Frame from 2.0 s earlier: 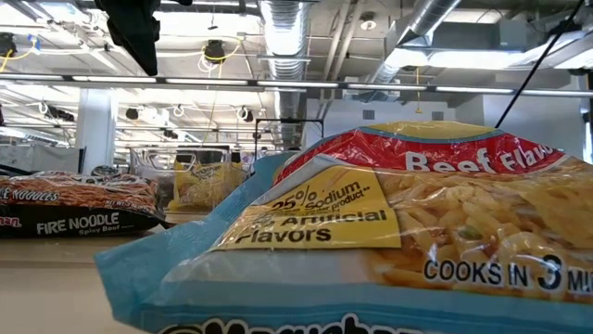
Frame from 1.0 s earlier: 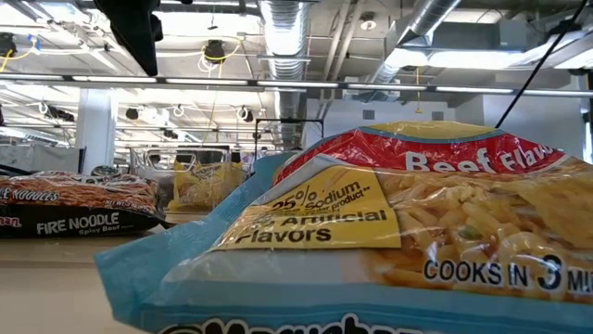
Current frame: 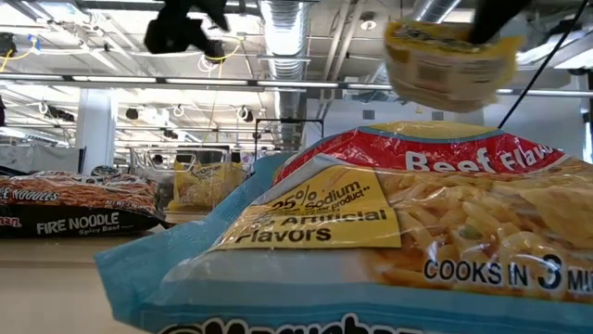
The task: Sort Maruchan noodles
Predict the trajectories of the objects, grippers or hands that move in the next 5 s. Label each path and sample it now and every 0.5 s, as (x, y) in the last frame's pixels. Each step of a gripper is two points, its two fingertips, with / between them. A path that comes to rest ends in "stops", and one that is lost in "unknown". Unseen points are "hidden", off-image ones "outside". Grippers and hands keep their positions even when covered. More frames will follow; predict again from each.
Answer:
yellow Maruchan noodle packet: (450, 65) (375, 36) (324, 15) (320, 10) (317, 7) (319, 6) (317, 2) (315, 2) (312, 3) (298, 9) (277, 20)
robot's left gripper: (216, 54)/(226, 33) (261, 16)/outside (264, 13)/outside outside outside outside outside outside outside outside outside
robot's right gripper: (470, 51)/(470, 51) (392, 33)/(392, 32) (343, 10)/(343, 10) (332, 2)/(332, 1) outside outside outside outside outside outside outside

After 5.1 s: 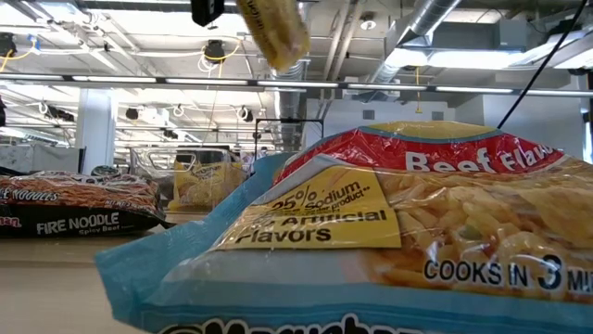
yellow Maruchan noodle packet: (272, 22) (222, 28) (218, 61) (217, 94) (216, 127) (214, 149) (211, 163) (209, 176) (206, 181) (202, 182) (201, 183)
robot's left gripper: outside outside (212, 28)/(212, 28) (209, 77)/(209, 77) (208, 99)/(208, 99) (214, 125)/(214, 125) (199, 147)/(199, 147) (194, 154)/(198, 151) (185, 163)/(191, 160) (167, 167)/(173, 166) (174, 159)/(180, 158)

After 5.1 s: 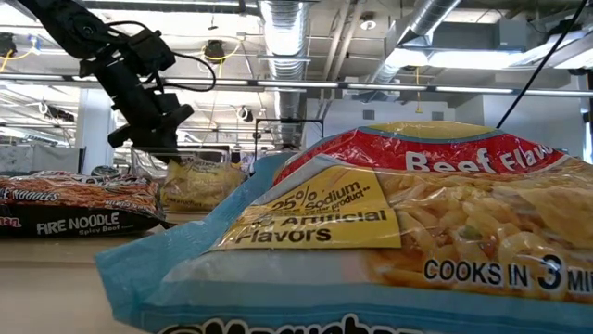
robot's left gripper: (173, 161)/(179, 160) (172, 150)/(178, 149) (192, 136)/(196, 130) (205, 125)/(208, 118) (218, 107)/(221, 98) stops
robot's right gripper: outside outside outside outside/(569, 43) outside outside outside outside (552, 178)/(551, 178) (513, 176)/(511, 176) (524, 175)/(494, 181)

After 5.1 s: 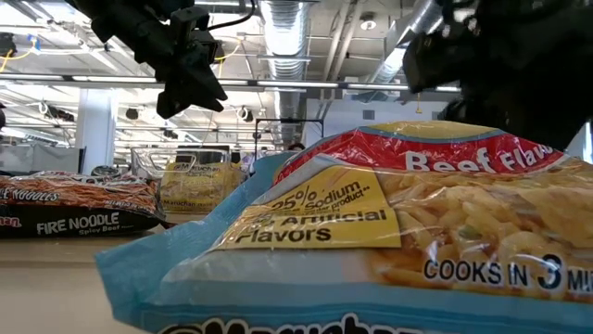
blue Maruchan noodle packet: hidden hidden hidden hidden (336, 117) (312, 122) (307, 135) (305, 151) (304, 160) hidden hidden
robot's right gripper: (525, 192)/(492, 196) (528, 228)/(514, 229) (488, 191)/(488, 191) (427, 127)/(427, 127) (354, 119)/(354, 119) (320, 124)/(320, 124) (323, 135)/(323, 135) (327, 155)/(327, 155) (327, 158)/(327, 158) (325, 160)/(325, 160) (321, 161)/(321, 161)

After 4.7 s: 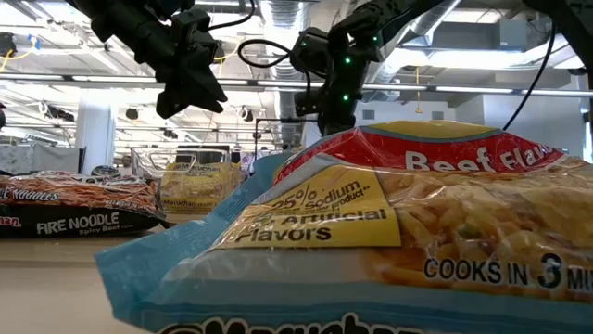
robot's left gripper: (221, 107)/(224, 100) (222, 107)/(225, 99) (222, 107)/(224, 99) (221, 108)/(224, 100) (220, 108)/(224, 100) (220, 106)/(223, 98) (222, 98)/(224, 89) (227, 64)/(227, 51) (199, 29)/(200, 16) (151, 26)/(151, 10) (128, 53)/(126, 39)
robot's right gripper: (324, 160)/(324, 160) (321, 169)/(321, 169) (324, 176)/(324, 174) (325, 176)/(324, 171) (330, 159)/(329, 155) (346, 139)/(344, 135) (394, 127)/(391, 126) (426, 94)/(417, 95) (525, 90)/(504, 90) outside outside

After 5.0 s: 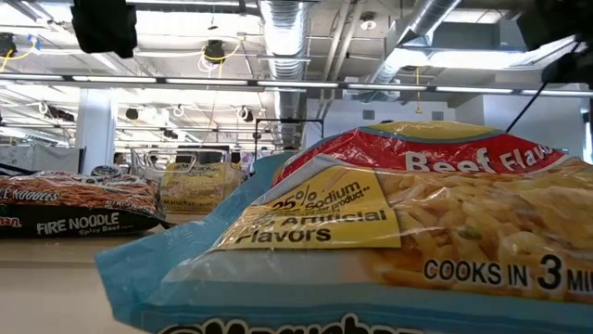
yellow Maruchan noodle packet: hidden hidden hidden hidden hidden hidden hidden hidden hidden (378, 105) (359, 90)
robot's left gripper: (128, 53)/(126, 39) (131, 66)/(129, 54) (131, 66)/(129, 54) (131, 66)/(129, 54) (131, 66)/(129, 54) (133, 72)/(132, 61) (144, 81)/(145, 69) (191, 89)/(199, 75) (191, 108)/(201, 93) (224, 97)/(237, 73) (264, 60)/(276, 31)
robot's right gripper: outside (549, 147)/(537, 148) (498, 179)/(487, 177) (497, 215)/(485, 209) (489, 210)/(488, 209) (487, 175)/(487, 175) (459, 128)/(459, 128) (422, 101)/(422, 101) (413, 97)/(413, 97) (407, 92)/(407, 92) (385, 74)/(385, 74)

